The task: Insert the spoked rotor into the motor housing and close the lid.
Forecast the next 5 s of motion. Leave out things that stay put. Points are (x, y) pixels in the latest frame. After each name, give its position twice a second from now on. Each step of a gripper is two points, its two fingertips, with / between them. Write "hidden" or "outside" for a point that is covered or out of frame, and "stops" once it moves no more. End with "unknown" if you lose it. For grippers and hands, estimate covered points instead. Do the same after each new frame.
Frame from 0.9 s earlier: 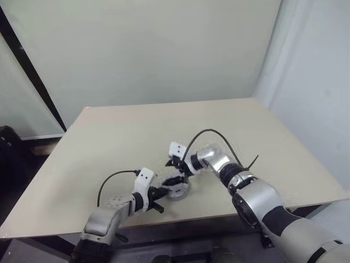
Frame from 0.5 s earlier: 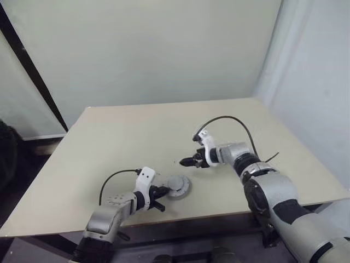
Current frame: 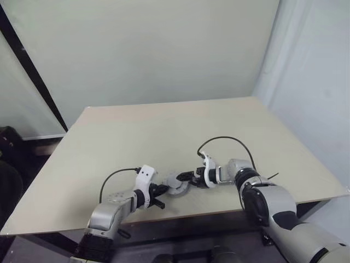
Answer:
grey round motor housing with lid: (176, 185) (173, 184) (166, 181) (165, 180) (167, 178) (166, 175) (164, 173) (163, 166) (160, 163) (158, 161) (157, 160)
left gripper: (169, 187)/(166, 191) (167, 186)/(164, 190) (158, 173)/(155, 178) (140, 158)/(137, 163) (129, 155)/(126, 160) (128, 157)/(126, 161) (133, 161)/(131, 166) (136, 166)/(134, 170) (144, 165)/(142, 170) (149, 161)/(147, 167) (148, 162)/(146, 168)
right gripper: (176, 178)/(184, 181) (173, 174)/(183, 182) (171, 173)/(177, 179) (172, 173)/(177, 179) (172, 170)/(178, 176) (171, 168)/(177, 174) (170, 165)/(176, 172) (169, 162)/(173, 168) (166, 161)/(170, 167) (164, 160)/(169, 166) (164, 159)/(168, 166)

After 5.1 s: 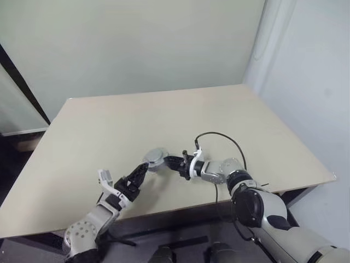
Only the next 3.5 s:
grey round motor housing with lid: (156, 160) (155, 159) (154, 158) (153, 156) (153, 150) (131, 148) (121, 156) (110, 164)
left gripper: (148, 163)/(146, 169) (150, 159)/(149, 169) (151, 155)/(151, 169) (148, 152)/(148, 165) (147, 144)/(147, 156) (123, 142)/(125, 153) (116, 150)/(118, 160) (108, 155)/(109, 165)
right gripper: (164, 158)/(168, 165) (162, 158)/(167, 165) (161, 157)/(166, 164) (161, 156)/(165, 163) (160, 152)/(164, 158) (165, 147)/(168, 156) (160, 157)/(166, 157) (157, 171)/(168, 157)

